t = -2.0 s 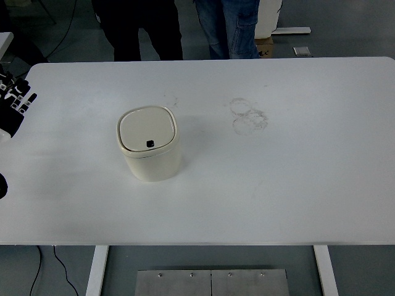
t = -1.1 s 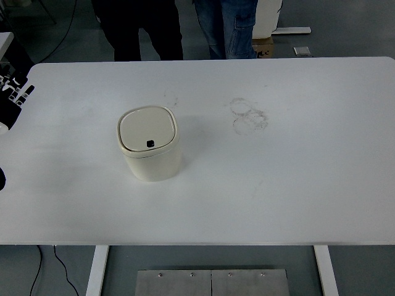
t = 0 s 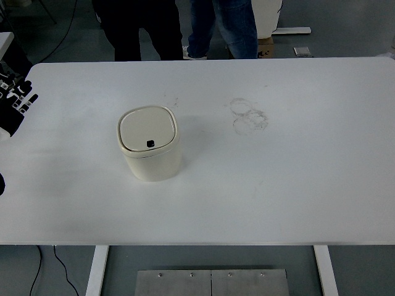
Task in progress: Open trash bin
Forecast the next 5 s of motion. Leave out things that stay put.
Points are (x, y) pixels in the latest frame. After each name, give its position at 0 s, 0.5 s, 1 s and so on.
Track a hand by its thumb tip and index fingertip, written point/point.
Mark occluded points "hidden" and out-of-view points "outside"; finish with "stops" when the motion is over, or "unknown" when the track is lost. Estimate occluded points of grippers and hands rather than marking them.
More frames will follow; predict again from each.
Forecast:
black and white robot hand: (37, 96)/(31, 88) (55, 65)/(47, 64) (86, 83)/(80, 75) (101, 99)/(98, 88) (120, 116)/(113, 105) (128, 132)/(124, 118) (134, 147)/(130, 132) (142, 151)/(137, 136) stops

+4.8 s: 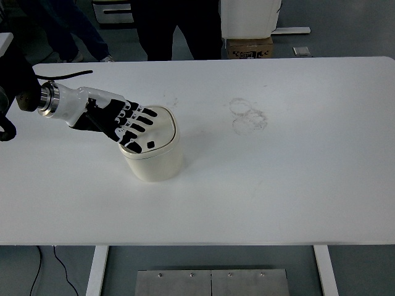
black and white robot hand: (141, 152)/(136, 137) (143, 154)/(138, 139) (143, 154)/(139, 138) (139, 144)/(133, 129) (142, 144)/(136, 129) (144, 145)/(137, 129) (147, 148)/(140, 131) (152, 153)/(144, 135) (152, 154)/(144, 136) (151, 153)/(143, 135) (140, 127)/(125, 109)

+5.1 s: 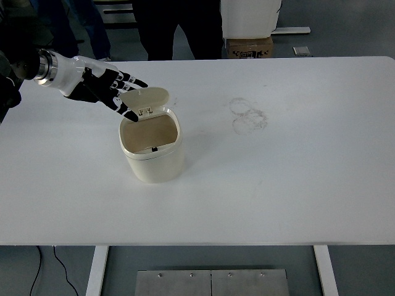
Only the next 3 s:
black and white robot hand: (137, 121)/(121, 102) (114, 71)/(101, 71) (76, 52)/(71, 45) (41, 65)/(38, 56) (33, 85)/(28, 76) (30, 101)/(24, 94) (28, 108)/(23, 101)

